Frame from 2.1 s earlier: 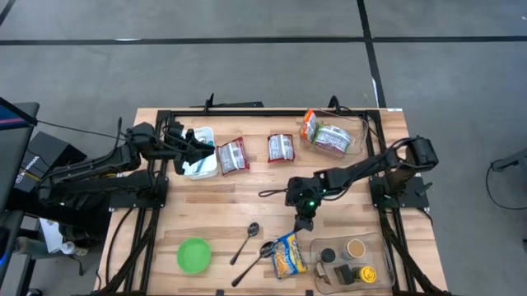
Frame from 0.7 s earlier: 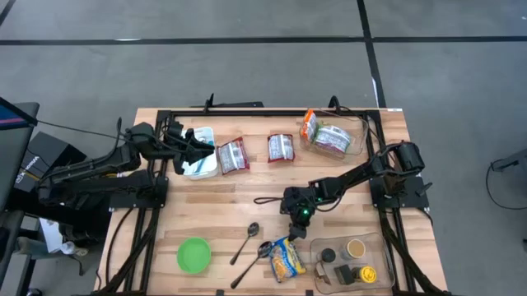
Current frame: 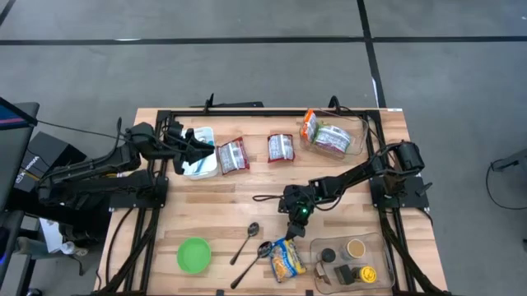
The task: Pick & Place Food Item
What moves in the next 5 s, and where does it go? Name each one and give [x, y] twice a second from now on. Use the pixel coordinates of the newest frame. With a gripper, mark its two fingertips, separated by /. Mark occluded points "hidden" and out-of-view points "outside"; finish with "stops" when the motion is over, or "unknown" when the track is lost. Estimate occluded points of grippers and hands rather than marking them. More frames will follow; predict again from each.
blue and yellow snack bag: [287, 259] [287, 260] [287, 260] [287, 260] [287, 259] [287, 259] [288, 247] [285, 228] [279, 185] [285, 174] [296, 171]
robot's right gripper: [286, 240]/[287, 237] [292, 242]/[293, 239] [294, 243]/[295, 241] [293, 243]/[294, 241] [292, 241]/[293, 239] [293, 240]/[293, 240] [292, 239]/[292, 239] [287, 225]/[287, 225] [276, 185]/[276, 185] [282, 162]/[282, 162] [297, 170]/[297, 170]

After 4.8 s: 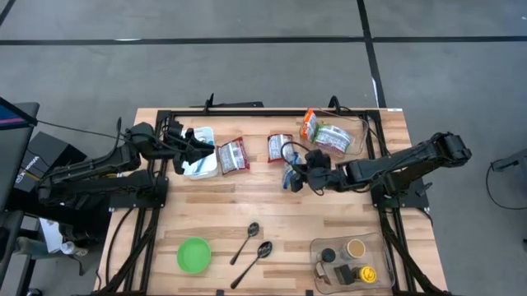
blue and yellow snack bag: [291, 172] [305, 170] [293, 164] [303, 146] [328, 135] [341, 134] [353, 133] [354, 136] stops
robot's right gripper: [292, 166]/[292, 166] [306, 170]/[306, 170] [297, 159]/[297, 159] [306, 133]/[306, 133] [330, 119]/[330, 119] [354, 113]/[354, 113] [360, 117]/[360, 117] [362, 128]/[362, 128] [357, 131]/[357, 131] [354, 138]/[354, 138] [355, 140]/[355, 140]

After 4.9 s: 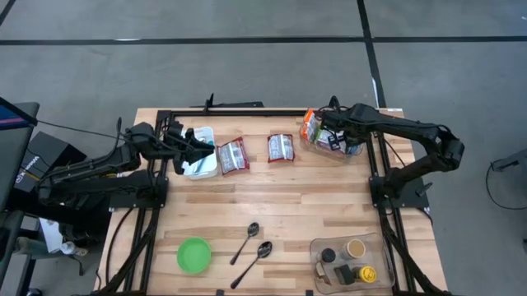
robot's right gripper: [355, 140]/[355, 140] [353, 141]/[357, 140] [356, 141]/[361, 140] [334, 141]/[339, 140] [309, 155]/[313, 152] [304, 166]/[307, 163] [298, 166]/[301, 163] [292, 155]/[294, 150] [292, 141]/[295, 138] [289, 149]/[290, 144] [286, 165]/[288, 156]

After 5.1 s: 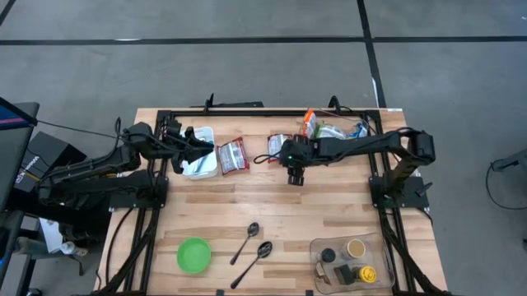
red snack bag: [281, 148] [281, 148] [281, 148] [281, 148] [281, 147] [281, 147] [274, 151] [263, 164] [273, 170] [273, 170] [275, 153]
robot's right gripper: [287, 167]/[288, 156] [289, 162]/[293, 152] [287, 158]/[291, 149] [289, 157]/[293, 148] [290, 159]/[293, 152] [291, 155]/[291, 155] [283, 151]/[283, 151] [272, 157]/[272, 157] [283, 162]/[283, 162] [282, 169]/[282, 169] [280, 153]/[280, 153]

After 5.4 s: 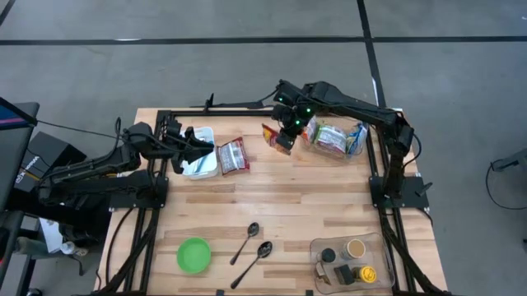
red snack bag: [277, 139] [272, 146] [275, 150] [287, 135] [303, 123] [319, 112] [334, 99] [331, 109] [330, 118] [332, 122] [334, 126]
robot's right gripper: [281, 142]/[281, 142] [275, 147]/[275, 147] [278, 152]/[278, 152] [291, 140]/[291, 140] [313, 135]/[313, 135] [323, 119]/[323, 119] [336, 102]/[336, 102] [332, 109]/[332, 109] [326, 120]/[326, 120] [325, 122]/[325, 122] [337, 128]/[337, 128]

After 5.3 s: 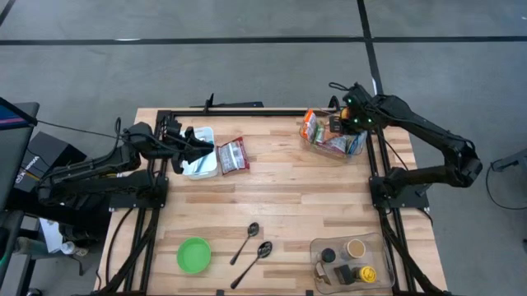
red snack bag: [336, 129] [338, 133] [339, 135] [340, 136] [341, 137] [340, 136] [340, 136] stops
robot's right gripper: [341, 132]/[341, 132] [345, 136]/[345, 136] [347, 137]/[350, 137] [351, 140]/[356, 140] [351, 138]/[355, 138] [349, 136]/[353, 136] [348, 136]/[355, 136] [343, 136]/[357, 135] [351, 138]/[364, 137] [356, 139]/[370, 139] [352, 136]/[366, 136]

